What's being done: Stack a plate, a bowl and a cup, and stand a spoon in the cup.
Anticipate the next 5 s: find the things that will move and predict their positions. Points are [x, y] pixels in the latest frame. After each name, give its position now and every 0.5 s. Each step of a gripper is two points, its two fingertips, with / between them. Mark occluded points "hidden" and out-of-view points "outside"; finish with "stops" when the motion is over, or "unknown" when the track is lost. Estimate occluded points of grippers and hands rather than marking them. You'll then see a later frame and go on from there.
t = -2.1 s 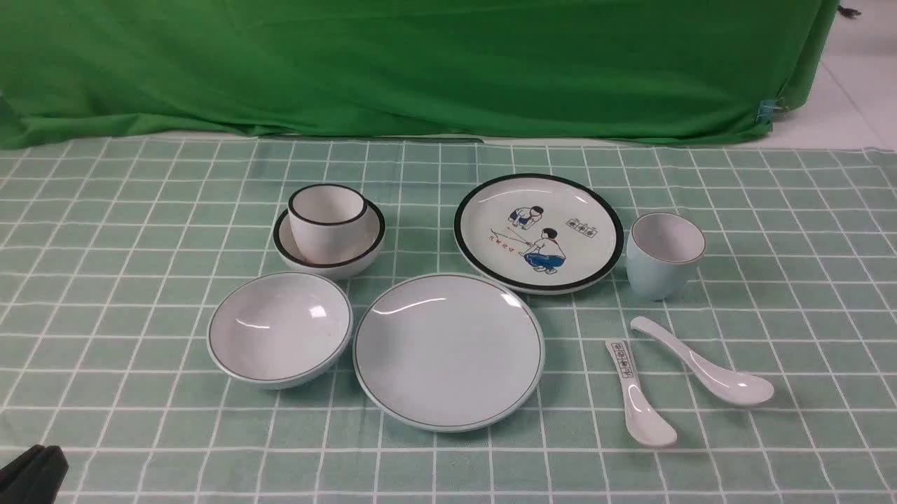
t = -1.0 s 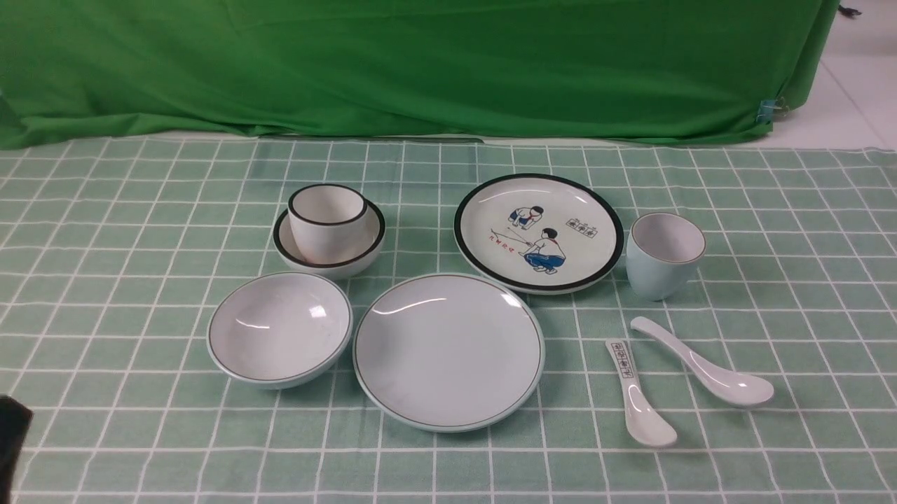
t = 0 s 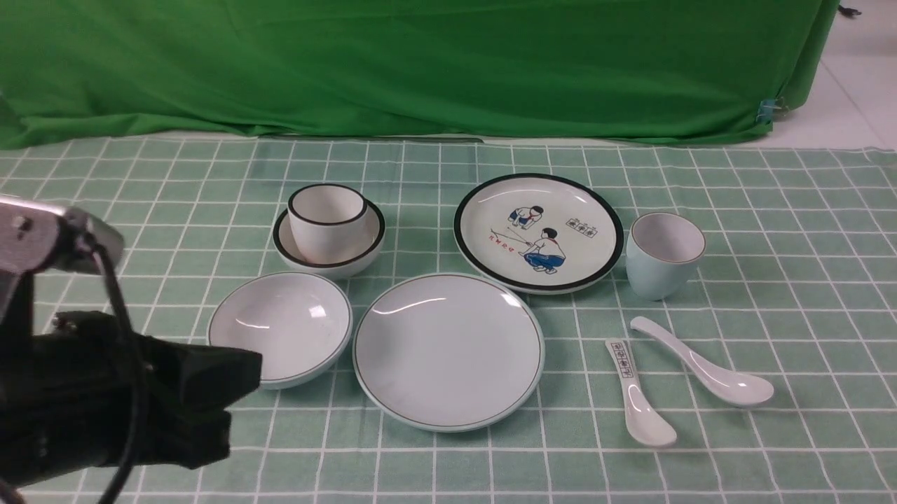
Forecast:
pale blue bowl: [280, 329] [280, 329] [280, 329] [280, 329] [276, 326] [262, 319] [320, 311] [417, 318] [438, 334] [448, 340] [448, 340]
robot's left gripper: [243, 367]/[245, 368] [265, 373]/[267, 373] [257, 393]/[259, 394] [271, 369]/[288, 391] [289, 348]/[308, 382] [295, 368]/[296, 370] [367, 372]/[368, 375] [461, 377]/[462, 380] [471, 384]/[473, 394] [492, 280]/[525, 327] [334, 320]/[335, 321]
robot's right gripper: outside outside outside [828, 408]/[841, 397] [834, 428]/[846, 417] [836, 438]/[848, 427] [832, 426]/[845, 415] [833, 431]/[846, 419] [832, 435]/[850, 419] [774, 402]/[811, 376] [715, 305]/[739, 287]

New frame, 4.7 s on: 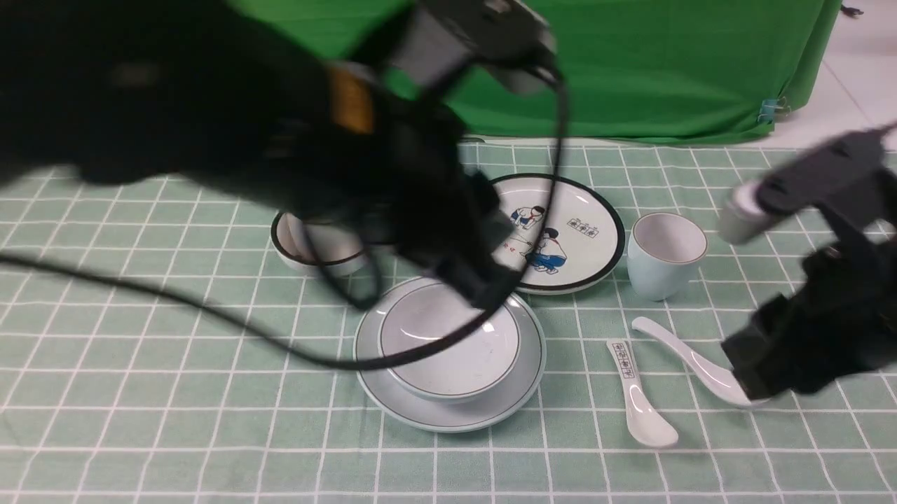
pale blue cup: [664, 255] [664, 255] [665, 256] [666, 258] [631, 244] [563, 276] [495, 309] [453, 328] stops
plain white ceramic spoon: [708, 368] [708, 368] [708, 368] [708, 368] [708, 368] [708, 368] [708, 368] [708, 368] [708, 368] [705, 364] [690, 342]
robot's left gripper: [475, 215]/[491, 233] [279, 383]/[280, 384] [252, 406]/[253, 407] [252, 409]/[254, 411] stops
robot's right gripper: [731, 346]/[763, 323] [721, 287]/[744, 271] [643, 254]/[675, 236] [624, 269]/[647, 256] [598, 237]/[604, 233] [432, 309]/[438, 303] [435, 331]/[446, 319] [457, 256]/[494, 216] [728, 290]/[755, 270] [663, 341]/[691, 315] [654, 361]/[675, 339]

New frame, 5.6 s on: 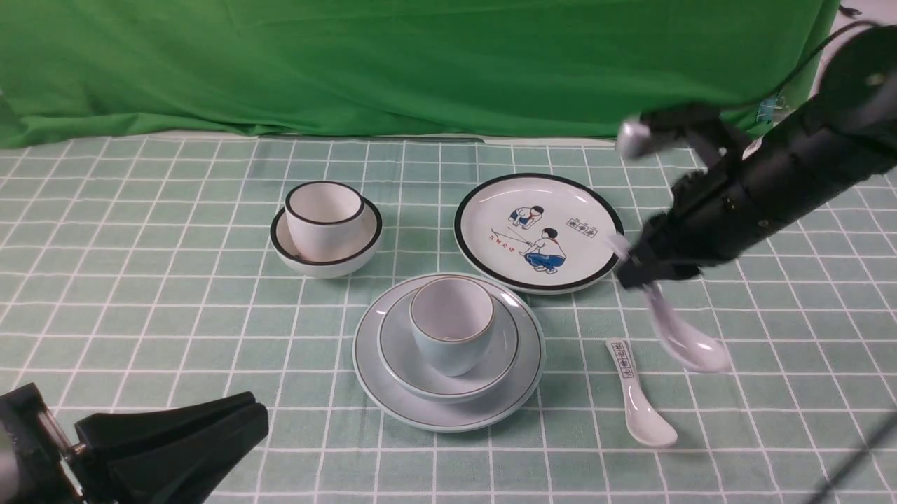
plain white ceramic spoon: [671, 316] [450, 277] [481, 353] [605, 276] [578, 249] [451, 255] [439, 280] [435, 289] stops
robot's left gripper: [253, 415]/[254, 417] [254, 419]/[255, 420] [254, 419]/[255, 421] [254, 419]/[255, 422] [254, 420]/[255, 422] [255, 423]/[256, 425] [255, 425]/[257, 427] [255, 425]/[257, 427] [203, 405]/[205, 407] [175, 437]/[177, 439] [176, 438]/[177, 440]
robot's right gripper: [625, 275]/[638, 269] [418, 226]/[433, 209] [439, 299]/[452, 286] [634, 288]/[649, 278] [553, 177]/[573, 164] [432, 209]/[448, 198] [419, 246]/[434, 234] [417, 249]/[451, 223] [648, 263]/[659, 255] [841, 383]/[845, 380] outside

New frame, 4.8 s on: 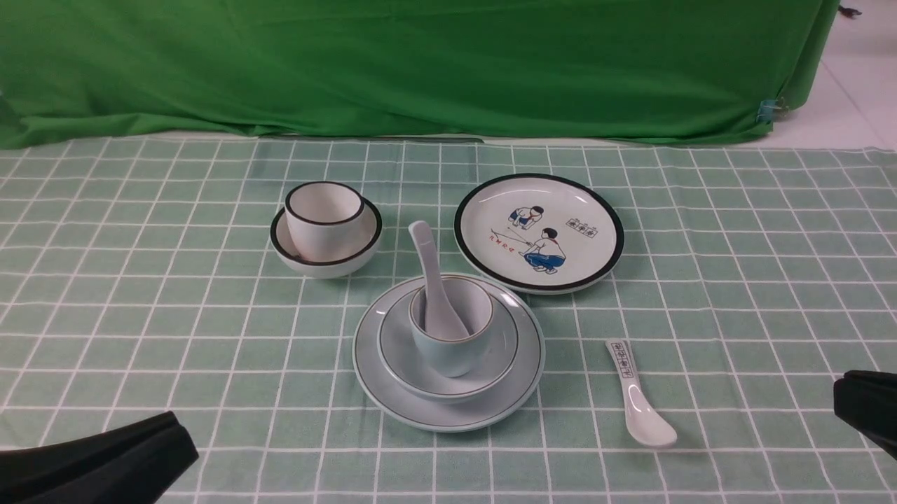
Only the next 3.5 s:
robot's left gripper: [176, 437]/[177, 439] [176, 438]/[177, 440] [176, 439]/[177, 441] [176, 439]/[177, 441] [85, 373]/[88, 374] [36, 459]/[39, 459] stops
robot's right gripper: [842, 388]/[851, 382] outside outside outside outside outside stops

